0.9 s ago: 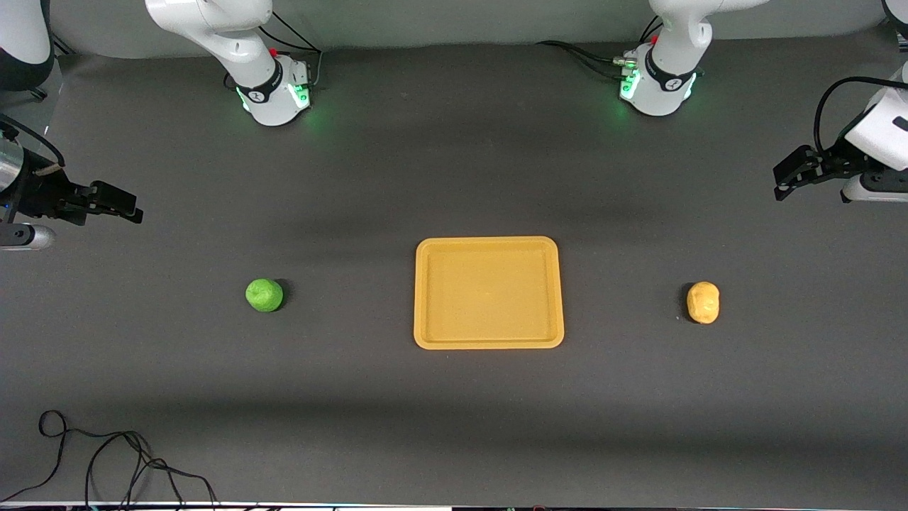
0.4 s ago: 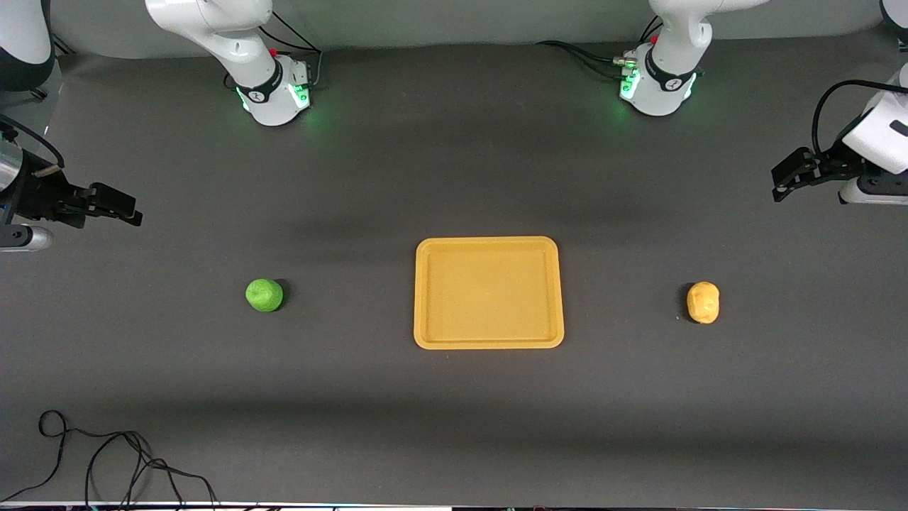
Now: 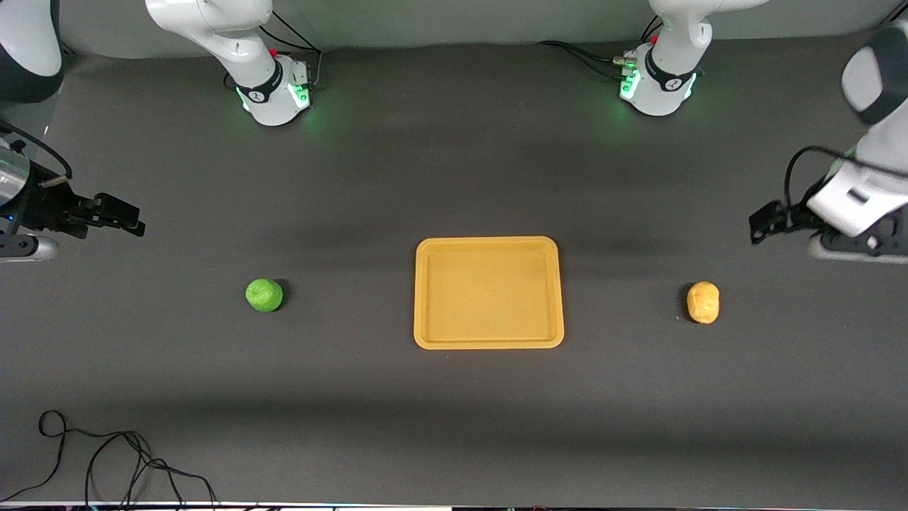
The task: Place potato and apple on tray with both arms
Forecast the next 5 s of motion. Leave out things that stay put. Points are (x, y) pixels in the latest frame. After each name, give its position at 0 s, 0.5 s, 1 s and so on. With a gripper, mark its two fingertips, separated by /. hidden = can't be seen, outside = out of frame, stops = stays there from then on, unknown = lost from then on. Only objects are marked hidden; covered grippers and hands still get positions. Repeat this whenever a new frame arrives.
green apple: (264, 295) (264, 295) (264, 295) (264, 295) (264, 295) (261, 295) (273, 296) (317, 297) (360, 299) (398, 300) (429, 300)
yellow potato: (702, 302) (702, 302) (702, 302) (702, 302) (706, 295) (665, 275) (599, 251) hidden hidden hidden hidden
robot's left gripper: (754, 242)/(809, 245) (714, 294)/(759, 298) (688, 305)/(727, 308) (684, 304)/(720, 308) (693, 308)/(718, 310) (666, 275)/(694, 275) (552, 261)/(579, 259) (525, 287)/(549, 284) (526, 291)/(552, 289) (538, 300)/(579, 296) (661, 303)/(710, 304)
robot's right gripper: (89, 234)/(142, 232) (109, 252)/(161, 250) (193, 286)/(235, 284) (252, 285)/(288, 284) (243, 287)/(280, 286) (249, 294)/(283, 293) (234, 291)/(265, 292) (254, 293)/(286, 294) (307, 291)/(339, 296) (399, 294)/(428, 302) (442, 295)/(468, 304)

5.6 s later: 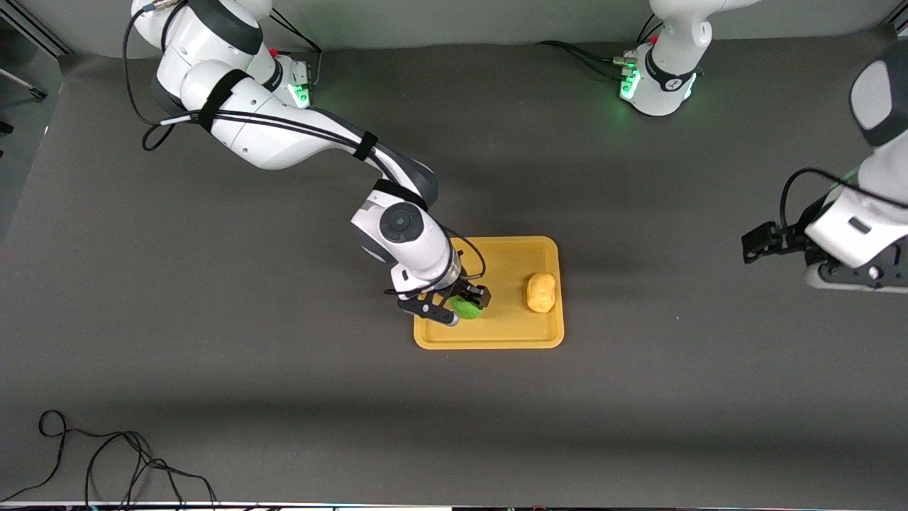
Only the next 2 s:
robot's left gripper: (748, 259)/(805, 261) (757, 242)/(816, 244) (785, 201)/(853, 208) (787, 206)/(854, 213) (786, 220)/(853, 228)
robot's right gripper: (455, 297)/(481, 306) (460, 292)/(486, 299) (457, 291)/(492, 301) (394, 290)/(435, 299) (281, 279)/(327, 285)

